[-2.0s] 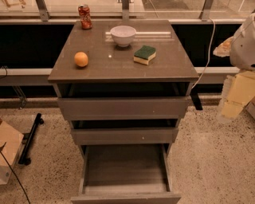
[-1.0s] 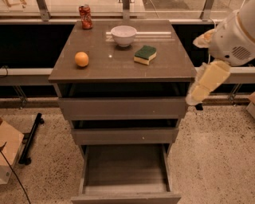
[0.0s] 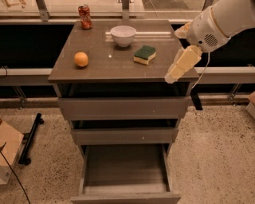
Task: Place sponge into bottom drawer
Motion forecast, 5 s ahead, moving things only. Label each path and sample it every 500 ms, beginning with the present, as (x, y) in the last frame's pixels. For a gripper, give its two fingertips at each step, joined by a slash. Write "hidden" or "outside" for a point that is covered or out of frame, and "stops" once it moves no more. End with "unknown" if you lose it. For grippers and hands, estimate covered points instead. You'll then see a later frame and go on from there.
robot gripper: (169, 80)/(176, 34) (159, 79)/(170, 34) (150, 78)/(164, 35) (141, 75)/(159, 35) (137, 70)/(156, 37) (135, 67)/(155, 38) (135, 65)/(155, 40) (135, 65)/(153, 43) (134, 65)/(151, 45) (135, 64)/(146, 49) (139, 62)/(148, 47)

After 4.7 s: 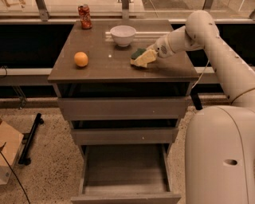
green and yellow sponge: (141, 58) (146, 55) (151, 52) (163, 67) (173, 95) (163, 127) (159, 142) (155, 147) (145, 151) (141, 156) (142, 160)
robot gripper: (136, 63)/(145, 51) (141, 61)/(150, 46) (147, 59)/(154, 41) (159, 79)/(166, 53) (167, 109)/(177, 79) (156, 141)/(170, 114) (151, 155)/(167, 129) (146, 159)/(161, 133) (137, 163)/(150, 138) (134, 166)/(146, 145) (135, 168)/(146, 150)

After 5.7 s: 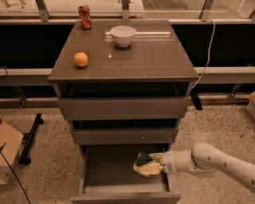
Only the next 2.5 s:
green and yellow sponge: (145, 164) (145, 166) (145, 166) (147, 167) (148, 169) (146, 172)
robot gripper: (139, 171)/(148, 156) (139, 172)/(149, 158) (139, 171)/(149, 159) (140, 171)/(151, 161) (141, 172)/(151, 164) (140, 174)/(149, 167)

